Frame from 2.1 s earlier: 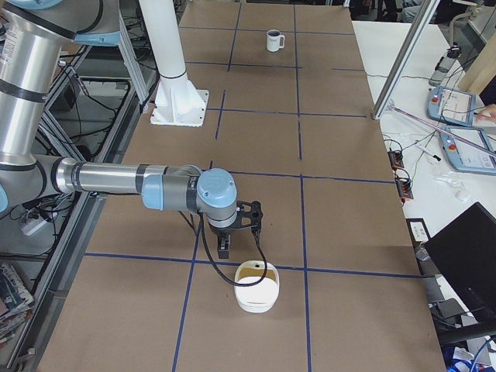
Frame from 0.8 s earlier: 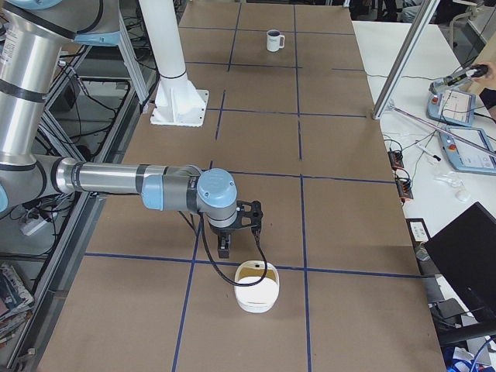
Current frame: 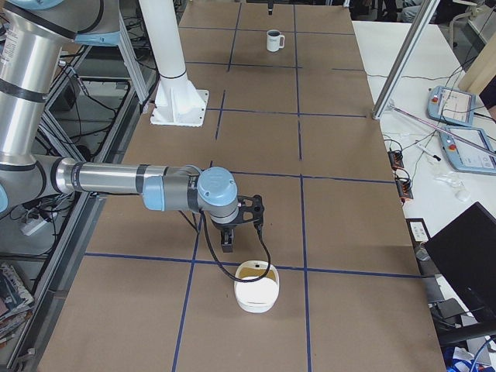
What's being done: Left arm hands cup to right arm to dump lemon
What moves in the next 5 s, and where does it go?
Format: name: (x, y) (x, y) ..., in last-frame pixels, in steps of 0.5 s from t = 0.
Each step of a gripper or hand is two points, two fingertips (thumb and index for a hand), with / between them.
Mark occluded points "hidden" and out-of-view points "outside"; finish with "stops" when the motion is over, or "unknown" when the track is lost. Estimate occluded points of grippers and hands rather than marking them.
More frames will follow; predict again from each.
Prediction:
white mug: (274, 40) (274, 40) (274, 40) (274, 40) (277, 48) (282, 60) (285, 71) (282, 80) (278, 86) (274, 90) (272, 92)
robot's left gripper: (271, 12)/(270, 18) (272, 26)/(271, 32) (272, 32)/(271, 38) (271, 38)/(271, 39) (280, 41)/(280, 41) (284, 55)/(285, 56) (280, 66)/(280, 67) (275, 76)/(275, 77) (273, 82)/(273, 82) (268, 86)/(269, 87) (264, 88)/(264, 88)
robot's right gripper: (230, 218)/(230, 245) (230, 217)/(231, 244) (230, 216)/(231, 242) (231, 213)/(233, 239) (253, 189)/(260, 212) (280, 147)/(289, 166) (281, 123)/(291, 138) (273, 100)/(283, 112) (260, 95)/(271, 105) (259, 94)/(269, 103) (258, 92)/(269, 101)

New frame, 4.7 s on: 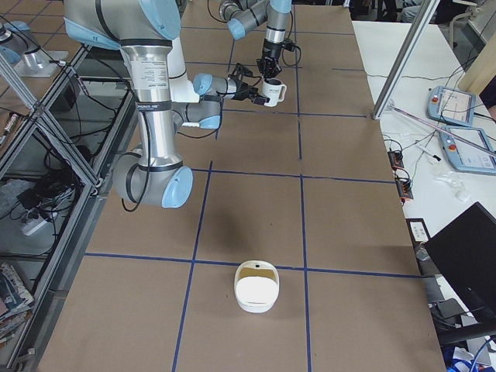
white mug: (272, 92) (271, 92) (270, 91) (269, 91) (268, 91) (267, 91) (268, 94) (273, 109) (278, 126) (283, 143) (278, 173)
clear water bottle with dark lid: hidden hidden hidden hidden hidden (470, 77) (449, 70) stops
human hand: outside outside outside outside outside (484, 74)/(489, 64) (452, 67)/(462, 57) outside outside outside outside
robot's left gripper: (265, 87)/(266, 88) (263, 88)/(264, 88) (263, 86)/(263, 87) (262, 85)/(263, 86) (261, 85)/(262, 85) (258, 86)/(260, 87) (256, 76)/(267, 81) (262, 64)/(275, 68) (262, 64)/(275, 68) (264, 64)/(277, 69) (270, 62)/(282, 67)
robot's right gripper: (258, 92)/(269, 101) (258, 92)/(269, 101) (260, 92)/(270, 101) (259, 92)/(269, 101) (259, 94)/(269, 102) (261, 96)/(269, 104) (261, 100)/(270, 107) (264, 119)/(271, 128) (266, 137)/(271, 151) (275, 145)/(280, 161) (279, 164)/(284, 182)

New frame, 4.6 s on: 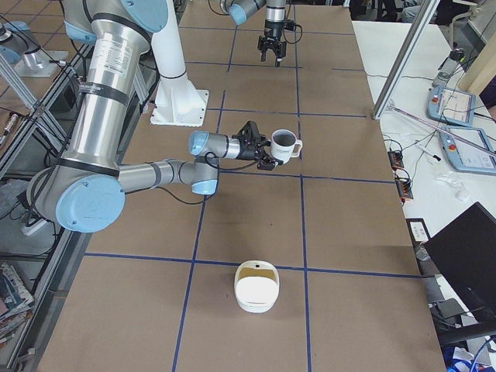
white mug: (284, 146) (276, 180) (268, 213) (263, 233) (261, 240) (260, 246) (257, 250) (254, 252) (263, 242) (283, 223) (308, 199)
robot's left gripper: (264, 65)/(277, 69) (273, 61)/(284, 66) (282, 54)/(292, 59) (284, 51)/(295, 56) (286, 49)/(297, 54) stops
robot's right gripper: (277, 147)/(283, 163) (278, 171)/(283, 190) (267, 203)/(266, 227) (257, 219)/(251, 239) (261, 228)/(251, 240) (265, 235)/(254, 237) (263, 241)/(253, 235) (260, 246)/(251, 234) (267, 235)/(257, 226) (284, 214)/(274, 218) (310, 181)/(298, 193)

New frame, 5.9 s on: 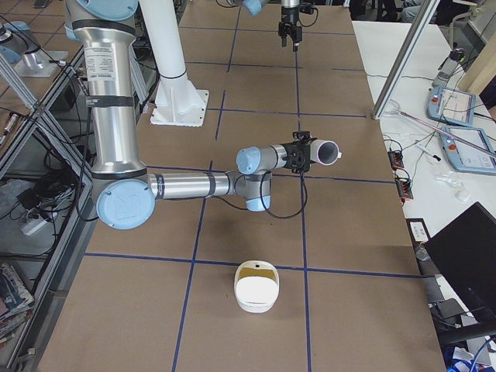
white mug: (325, 153) (312, 125) (299, 98) (287, 95) (284, 92) (282, 88) (283, 83) (284, 77) (286, 72) (282, 62) (276, 50)
robot's left gripper: (285, 50)/(295, 54) (286, 55)/(296, 59) (288, 56)/(298, 60) (287, 58)/(296, 63) (278, 70)/(286, 77) (276, 74)/(283, 80) (275, 77)/(280, 82) (276, 80)/(277, 81) (278, 72)/(279, 73) (280, 55)/(280, 55) (272, 45)/(272, 45)
robot's right gripper: (316, 140)/(315, 160) (312, 116)/(315, 133) (291, 99)/(295, 112) (280, 99)/(285, 109) (278, 95)/(283, 104) (277, 92)/(282, 100) (276, 90)/(282, 98) (274, 89)/(281, 99) (271, 94)/(278, 103) (276, 96)/(284, 105) (297, 102)/(306, 113)

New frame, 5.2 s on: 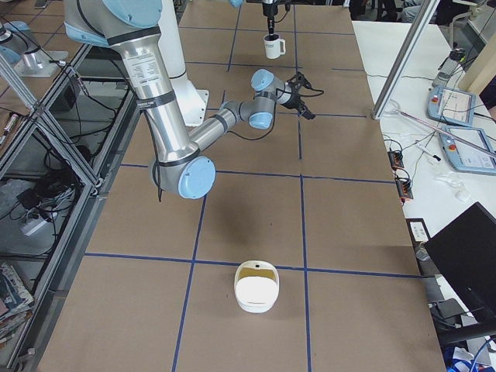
white mug: (274, 46) (271, 45) (268, 43) (265, 41) stops
robot's left gripper: (272, 43)/(272, 43) (267, 36)/(267, 36) (264, 38)/(264, 39) (263, 38)/(263, 39) (264, 35)/(265, 37) (269, 23)/(273, 28) (274, 9)/(275, 14) (272, 2)/(271, 7) (268, 1)/(267, 5) stops
robot's right gripper: (304, 106)/(313, 118) (312, 117)/(320, 132) (309, 129)/(315, 148) (307, 132)/(313, 152) (307, 132)/(313, 152) (303, 144)/(309, 164) (293, 173)/(300, 195) (272, 200)/(273, 225) (252, 211)/(250, 237) (249, 215)/(246, 242) (249, 220)/(246, 246)

